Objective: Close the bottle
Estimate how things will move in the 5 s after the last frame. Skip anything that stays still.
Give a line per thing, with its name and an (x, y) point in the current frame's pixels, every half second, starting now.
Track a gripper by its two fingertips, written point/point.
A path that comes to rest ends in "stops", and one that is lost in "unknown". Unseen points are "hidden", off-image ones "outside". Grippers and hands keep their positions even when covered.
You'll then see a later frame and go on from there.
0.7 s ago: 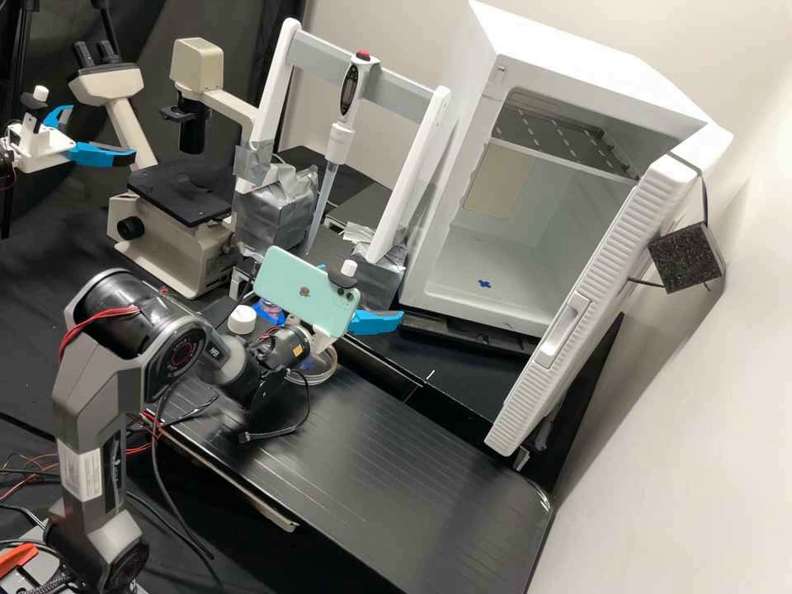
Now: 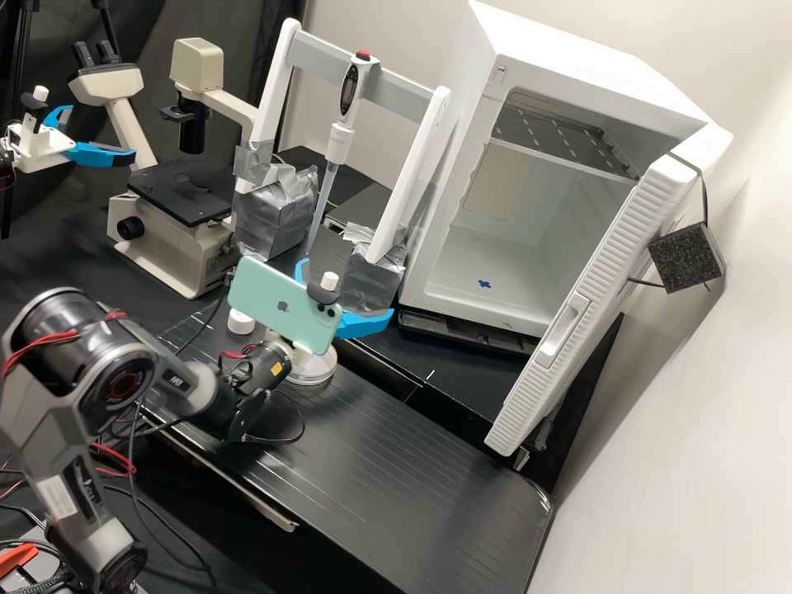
robot's right gripper: (392, 316)/(305, 263) (309, 296)/(201, 266) (285, 305)/(177, 284) (255, 296)/(235, 292) (260, 297)/(240, 292) (267, 300)/(248, 294) (263, 304)/(244, 299) (261, 301)/(241, 296) (261, 301)/(241, 296) (283, 273)/(263, 267) (289, 262)/(271, 256)

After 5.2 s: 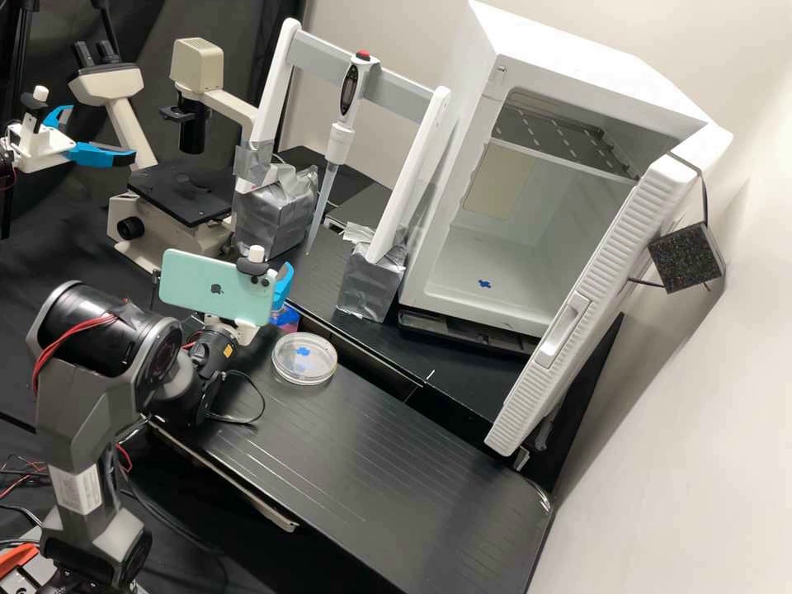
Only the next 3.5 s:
robot's right gripper: (287, 266)/(268, 260) (291, 268)/(273, 262) (297, 272)/(280, 266) (296, 277)/(279, 271) (291, 276)/(273, 270) (326, 295)/(232, 266) (329, 295)/(232, 264) (368, 315)/(281, 263)

